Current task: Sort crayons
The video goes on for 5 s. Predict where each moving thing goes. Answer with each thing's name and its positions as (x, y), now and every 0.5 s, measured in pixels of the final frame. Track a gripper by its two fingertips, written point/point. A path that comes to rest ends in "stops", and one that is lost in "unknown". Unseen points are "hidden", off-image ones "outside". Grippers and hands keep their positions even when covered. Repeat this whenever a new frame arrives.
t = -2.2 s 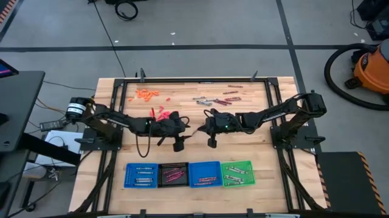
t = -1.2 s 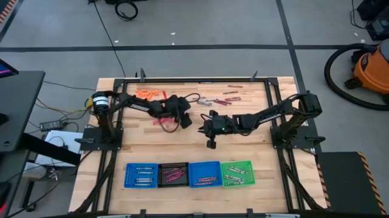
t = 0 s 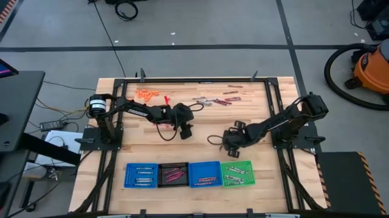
robot's left gripper: (191, 120)/(193, 126) (192, 121)/(193, 127) (192, 121)/(193, 128) (187, 119)/(188, 126) (185, 118)/(186, 126) (184, 120)/(184, 127) (183, 120)/(183, 128) (184, 128)/(183, 136) (184, 131)/(183, 138) stops
robot's right gripper: (230, 139)/(231, 138) (229, 141)/(229, 139) (219, 141)/(220, 140) (216, 143)/(219, 140) (217, 152)/(219, 147) (219, 154)/(221, 149) (221, 151)/(221, 151) (215, 147)/(215, 147) (200, 142)/(200, 141) (192, 138)/(192, 137) (188, 137)/(188, 137)

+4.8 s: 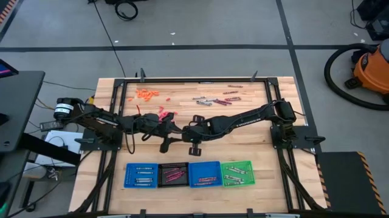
magenta crayon: hidden hidden hidden (186, 136) (180, 149) (174, 158) (173, 164) (174, 167) (174, 169) stops
robot's left gripper: (185, 133)/(184, 140) (185, 133)/(184, 140) (185, 135)/(184, 137) (184, 135)/(184, 135) (175, 147)/(175, 148) (170, 159)/(170, 160) (170, 160)/(170, 161) (172, 167)/(172, 168) (173, 167)/(173, 171) (173, 160)/(173, 167) (176, 145)/(176, 151)
robot's right gripper: (189, 137)/(189, 137) (187, 137)/(187, 136) (186, 137)/(186, 136) (191, 132)/(192, 129) (203, 130)/(204, 126) (209, 125)/(210, 123) (208, 125)/(209, 122) (206, 126)/(208, 123) (205, 126)/(206, 123) (210, 120)/(211, 117) (220, 107)/(221, 105)

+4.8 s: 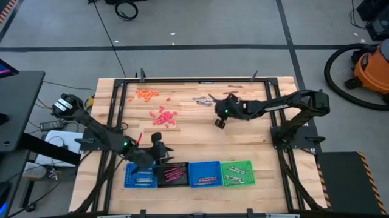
reddish-brown crayon: (230, 93) (230, 93) (230, 93) (230, 93) (230, 93) hidden hidden hidden (201, 140) (205, 166) (205, 176)
robot's left gripper: (174, 151)/(175, 157) (176, 138)/(177, 145) (178, 134)/(178, 141) (176, 131)/(177, 138) (176, 130)/(176, 136) (177, 130)/(178, 136) (179, 125)/(180, 131) (182, 126)/(182, 132) stops
robot's right gripper: (216, 111)/(217, 108) (231, 103)/(232, 101) (232, 94)/(234, 91) (229, 94)/(229, 91) (232, 96)/(232, 96) (230, 93)/(230, 92) (215, 107)/(215, 107) (200, 122)/(200, 122) (199, 139)/(199, 139) (204, 168)/(204, 167) (206, 176)/(206, 176)

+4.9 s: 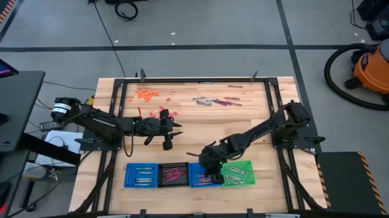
reddish-brown crayon: (234, 104) (234, 104) (234, 104) (234, 104) (234, 104) (234, 104) (234, 104) (236, 108) (219, 131) (207, 156) (202, 174)
robot's right gripper: (205, 176)/(205, 176) (207, 177)/(207, 174) (207, 154)/(206, 151) (224, 120)/(225, 117) (236, 104)/(238, 102) (236, 105)/(237, 103) (238, 106)/(239, 106) (234, 109)/(234, 109) (221, 132)/(221, 131) (210, 154)/(210, 154) (207, 175)/(207, 175)

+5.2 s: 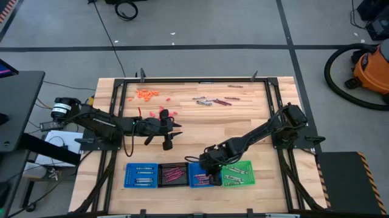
reddish-brown crayon: (202, 176) (204, 169) stops
reddish-brown crayon: (232, 98) (232, 98) (232, 98) (232, 98) (232, 98) (233, 99) (233, 100) (232, 99) hidden (215, 128) (204, 153)
robot's right gripper: (207, 175)/(207, 175) (207, 158)/(207, 155) (212, 124)/(213, 121) (230, 102)/(232, 100) (232, 99)/(234, 96) (234, 101)/(235, 99) (236, 101)/(236, 101) (231, 102)/(231, 102) (221, 109)/(221, 109) (211, 126)/(211, 126) (207, 151)/(207, 151)

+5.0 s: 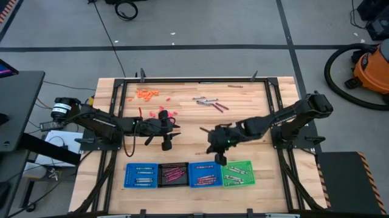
reddish-brown crayon: (204, 153) (206, 159) (208, 165) (210, 171) stops
robot's left gripper: (180, 127)/(181, 133) (180, 127)/(181, 133) (180, 127)/(181, 133) (180, 128)/(181, 133) (181, 117)/(182, 123) (189, 106)/(190, 111) (192, 103)/(193, 108) (195, 105)/(195, 110) (187, 110)/(187, 115) (185, 113)/(186, 118) (185, 125)/(186, 131)
robot's right gripper: (207, 151)/(207, 151) (208, 166)/(208, 165) (205, 171)/(205, 171) (211, 150)/(211, 149) (215, 132)/(216, 130) (217, 127)/(218, 125) (220, 121)/(221, 119) (217, 109)/(219, 107) (218, 111)/(219, 109) (218, 111)/(218, 111) (215, 114)/(215, 114)

